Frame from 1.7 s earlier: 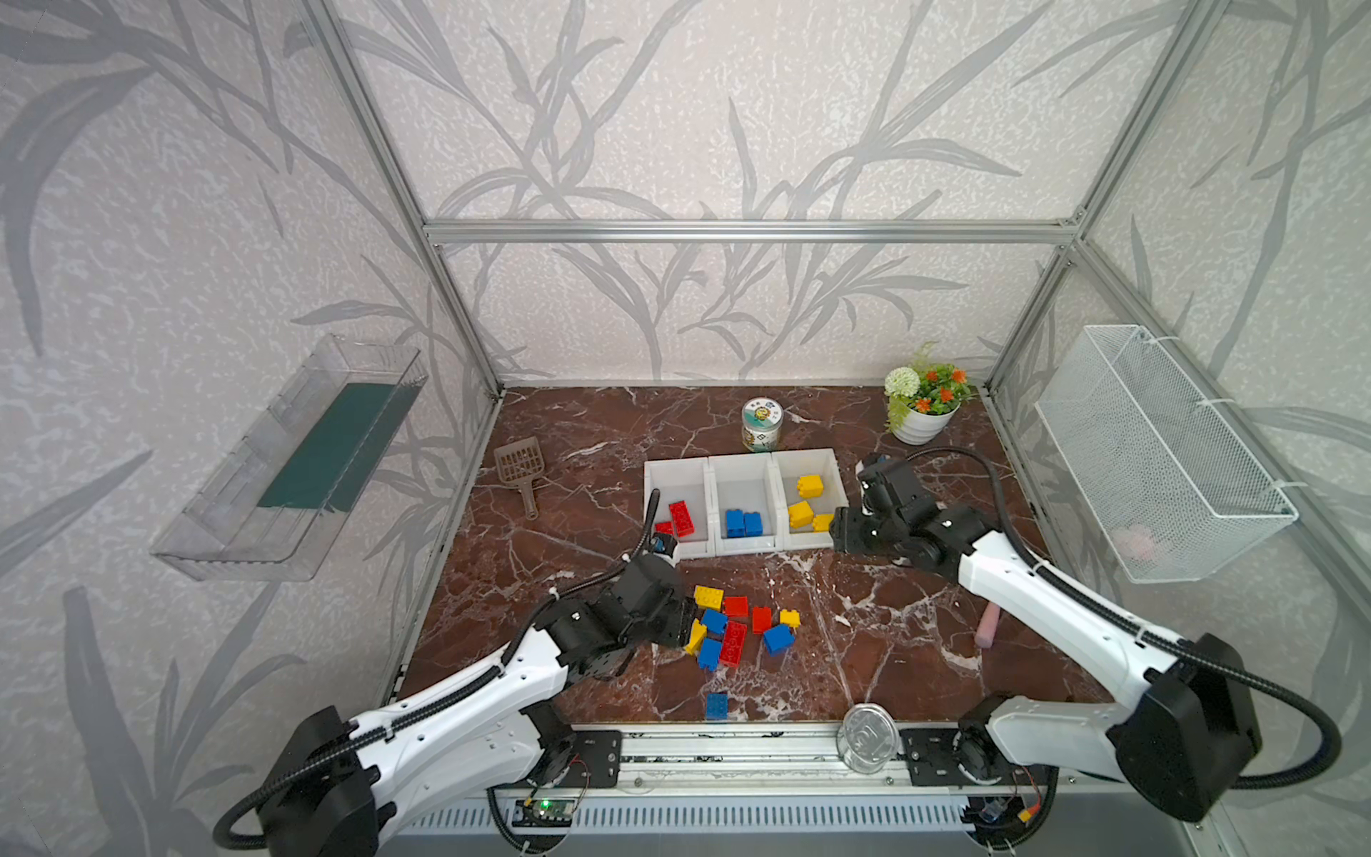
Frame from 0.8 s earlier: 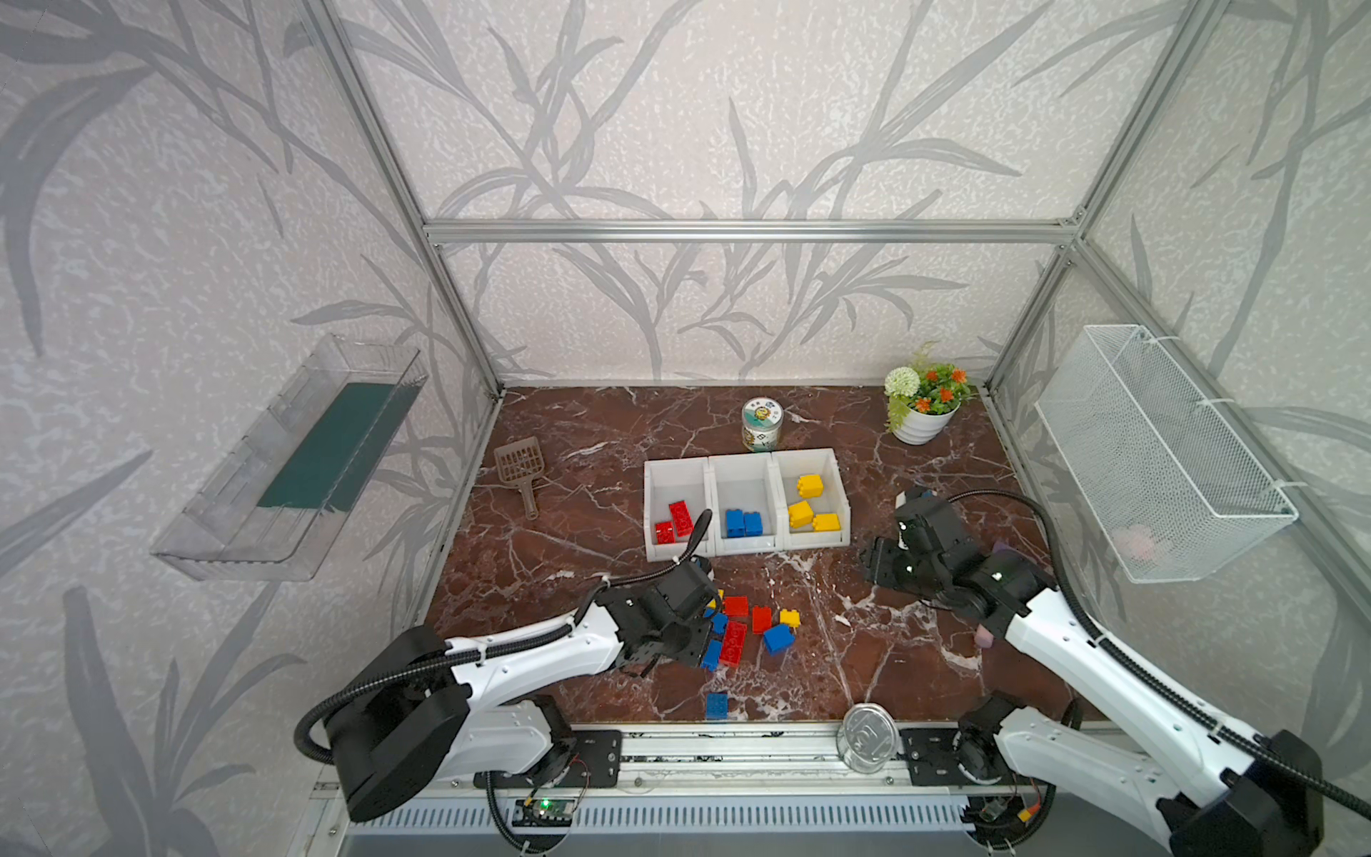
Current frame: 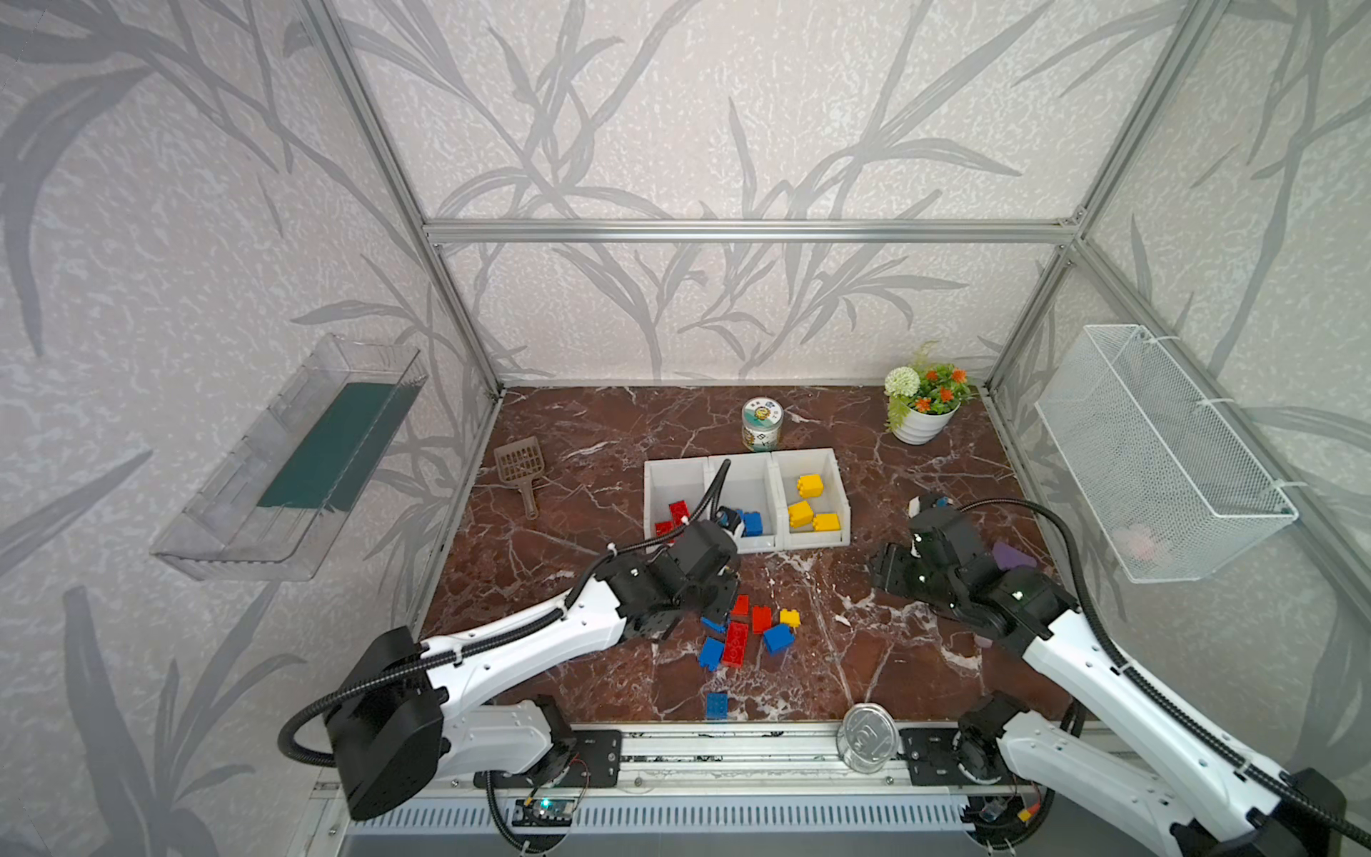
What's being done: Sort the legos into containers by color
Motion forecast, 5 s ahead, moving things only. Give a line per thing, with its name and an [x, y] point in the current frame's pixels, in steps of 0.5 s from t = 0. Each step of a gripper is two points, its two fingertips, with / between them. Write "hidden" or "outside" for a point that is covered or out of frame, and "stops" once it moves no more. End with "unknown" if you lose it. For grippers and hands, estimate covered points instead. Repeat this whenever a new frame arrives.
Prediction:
robot's left gripper: [721, 580]/[736, 588] [800, 511]/[816, 518] [818, 479]/[837, 487] [808, 480]/[837, 489] [757, 498]/[787, 509] [685, 530]/[717, 538] [650, 543]/[684, 547] [636, 553]/[671, 556] stops
robot's right gripper: [868, 559]/[903, 569] [859, 586]/[891, 593] [860, 602]/[893, 604] [871, 598]/[905, 599] [882, 600]/[917, 605] [829, 624]/[865, 619] [777, 637]/[809, 624] [766, 643]/[793, 631] [765, 642]/[788, 632] [765, 635]/[788, 625] [747, 540]/[769, 531]

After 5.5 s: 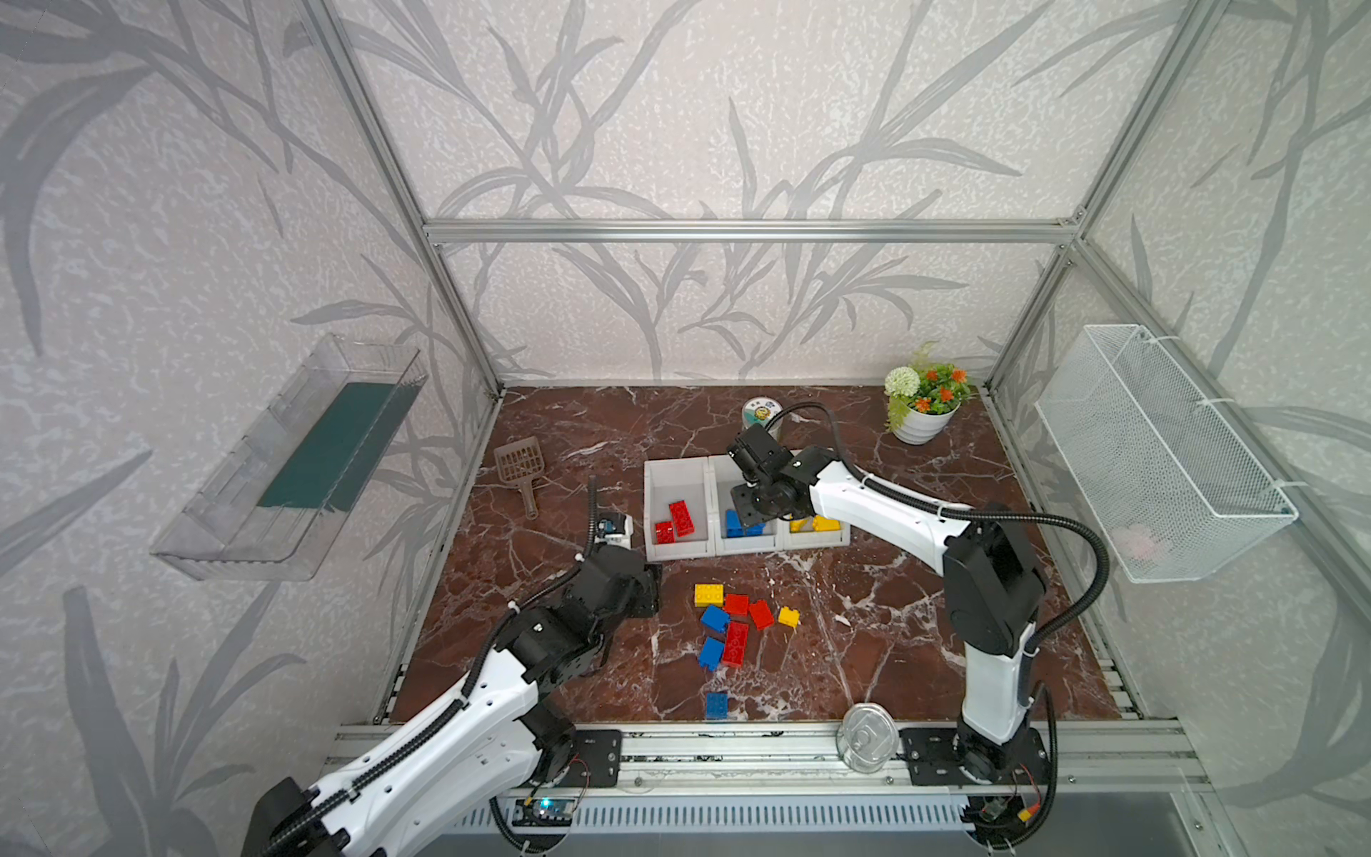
blue lego brick: [716, 705] [716, 705] [716, 705] [716, 705] hidden hidden hidden hidden hidden hidden [756, 510]
robot's left gripper: [625, 568]/[659, 568] [626, 570]/[661, 570] [637, 584]/[670, 586] [662, 639]/[694, 646] [684, 690]/[719, 699] [701, 697]/[736, 706] [708, 705]/[730, 711] [728, 671]/[744, 678] [739, 506]/[755, 510] [741, 494]/[757, 497] [734, 492]/[762, 498]
robot's right gripper: [738, 510]/[767, 502] [738, 510]/[769, 501] [757, 521]/[789, 513] [788, 543]/[821, 537] [812, 571]/[845, 566] [829, 581]/[863, 578] [837, 582]/[871, 580] [840, 583]/[873, 582] [843, 589]/[877, 588] stops

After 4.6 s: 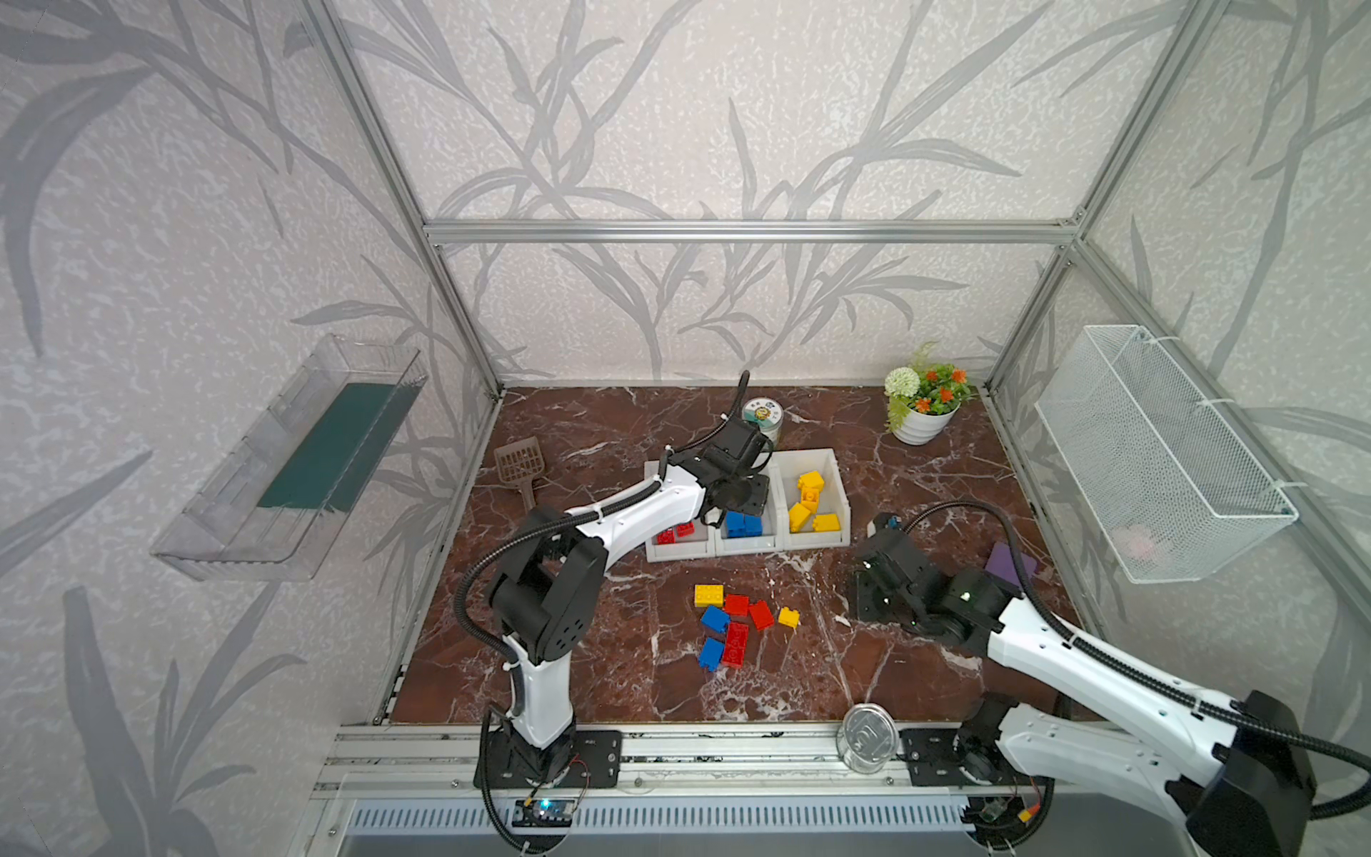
robot's left gripper: [741, 491]/[761, 495] [729, 493]/[757, 498] [686, 510]/[718, 513] [661, 525]/[695, 525] [649, 531]/[684, 531] [649, 531]/[684, 531] [650, 532]/[685, 532] [647, 535]/[682, 535] [641, 538]/[676, 538] [635, 545]/[670, 544] [633, 553]/[668, 552]
robot's right gripper: [847, 588]/[880, 590] [850, 589]/[884, 591] [837, 602]/[870, 602] [794, 598]/[827, 595] [773, 602]/[806, 596] [779, 613]/[810, 607] [792, 620]/[812, 616] [785, 590]/[805, 585] [798, 525]/[817, 522] [791, 517]/[816, 513] [796, 524]/[827, 520]

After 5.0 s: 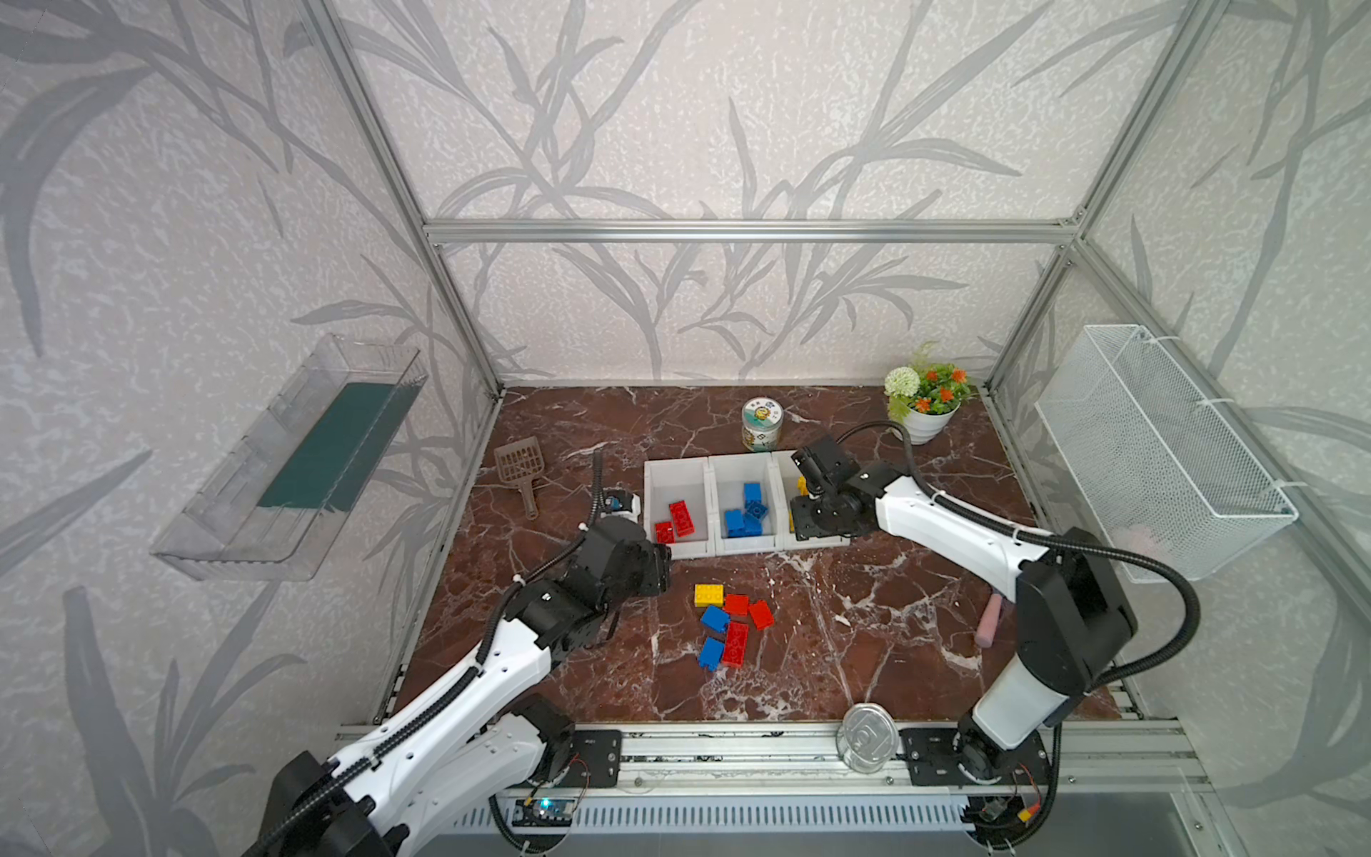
wide yellow lego brick: [707, 596] [707, 596] [707, 596] [707, 596] hidden hidden hidden hidden [793, 484] hidden [793, 488]
robot's left gripper: [633, 553]/[668, 552] [650, 572]/[684, 572] [673, 581]/[710, 583] [693, 585]/[730, 590] [703, 590]/[726, 594] [696, 587]/[719, 592] [749, 525]/[772, 531] [806, 475]/[828, 480] [794, 461]/[824, 467] [776, 469]/[810, 476] [726, 492]/[760, 497]
robot's right gripper: [796, 524]/[827, 520] [834, 585]/[867, 585] [832, 590]/[866, 592] [827, 591]/[861, 593] [831, 599]/[864, 601] [832, 598]/[865, 600] [855, 585]/[889, 588] [867, 611]/[900, 613] [872, 620]/[905, 622] stops

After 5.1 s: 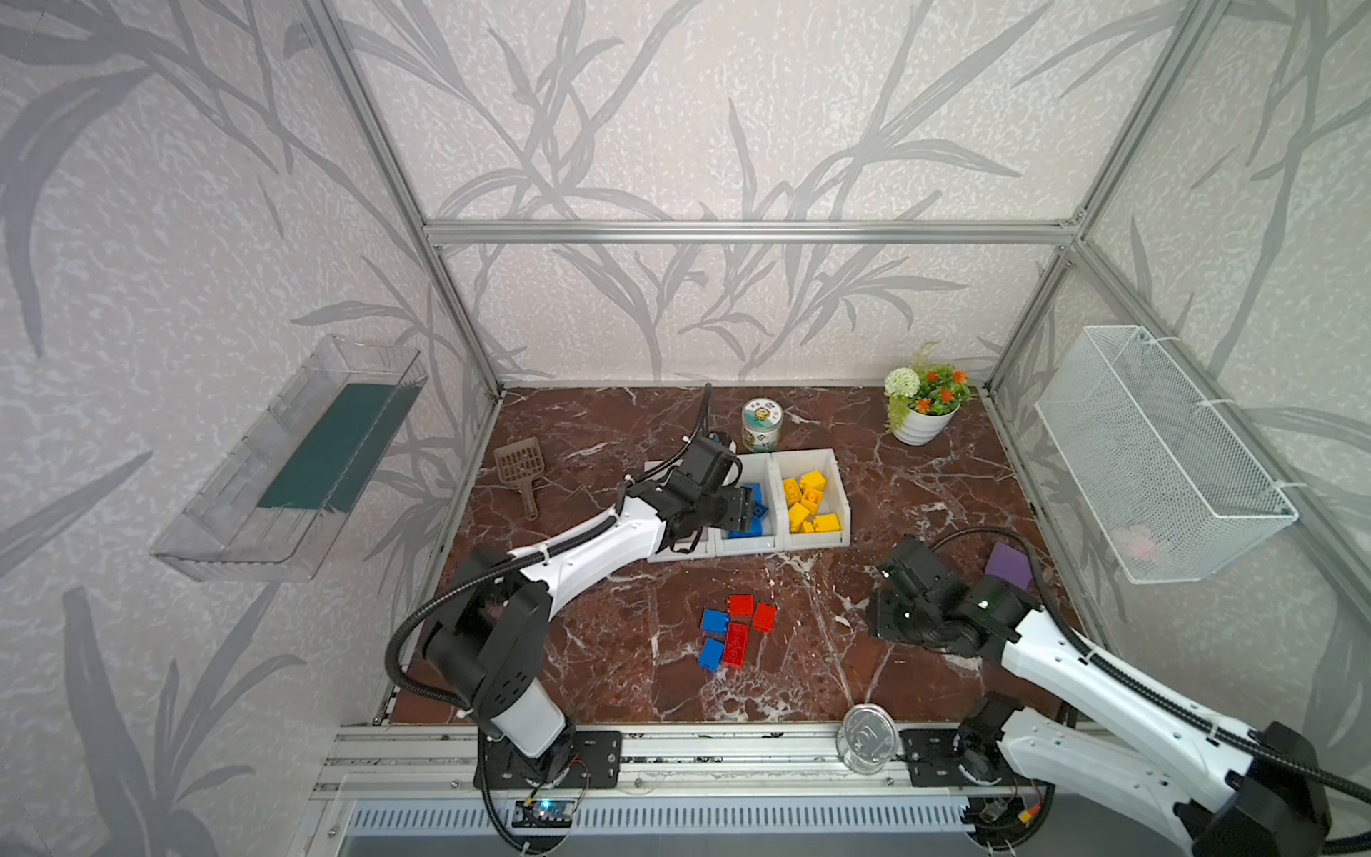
red lego brick: [763, 617] [763, 617] hidden hidden hidden hidden hidden hidden hidden [688, 491] [688, 491]
robot's left gripper: [717, 500]/[752, 505] [679, 513]/[716, 516] [661, 521]/[699, 523] [656, 525]/[695, 527] [652, 530]/[691, 531] [650, 531]/[689, 531] [632, 541]/[672, 539] [610, 565]/[650, 560] [609, 571]/[649, 565] [632, 573]/[670, 571] [671, 575]/[707, 578]
robot's right gripper: [866, 616]/[901, 621] [802, 598]/[836, 597] [758, 610]/[790, 603] [749, 619]/[781, 610] [757, 621]/[785, 613] [762, 620]/[779, 615] [732, 560]/[749, 553] [670, 502]/[685, 494] [672, 498]/[697, 486] [707, 504]/[736, 491] [806, 575]/[840, 570]

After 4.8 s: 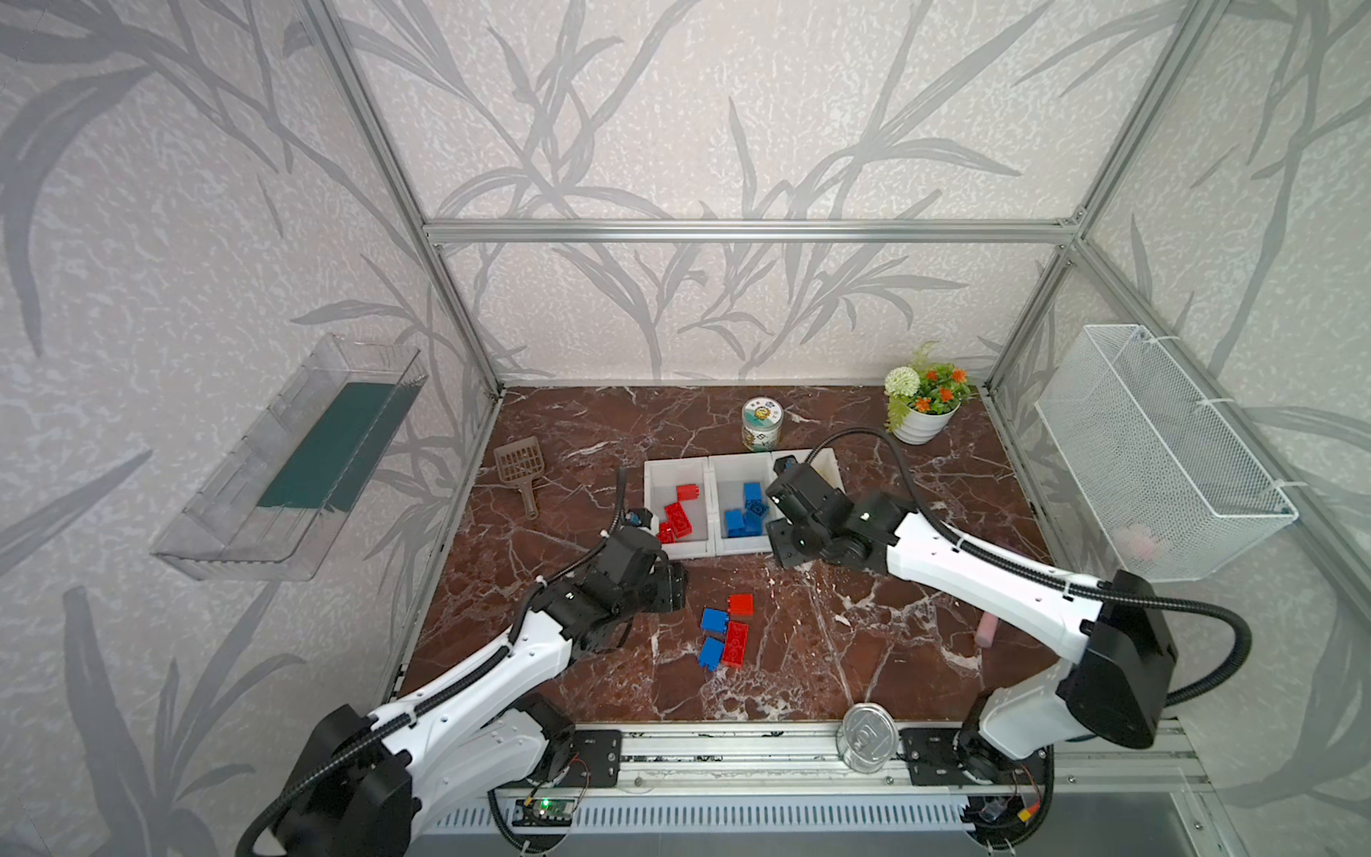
red lego brick: [739, 606] [739, 606] hidden hidden hidden hidden hidden hidden hidden [675, 514] [675, 514]
robot's left gripper: [650, 576]/[687, 577] [716, 578]/[751, 586] [725, 598]/[761, 609] [736, 602]/[765, 612] [747, 600]/[767, 608] [733, 519]/[754, 524] [671, 484]/[691, 485] [673, 484]/[702, 484] [665, 496]/[696, 495] [635, 516]/[669, 513] [617, 530]/[652, 525]
robot's right gripper: [771, 540]/[803, 530] [822, 583]/[856, 582] [830, 588]/[865, 588] [835, 592]/[870, 594] [843, 594]/[878, 598] [853, 597]/[889, 601] [854, 597]/[889, 601] [855, 598]/[890, 602] [855, 599]/[890, 603] [819, 621]/[854, 616] [738, 638]/[771, 623]

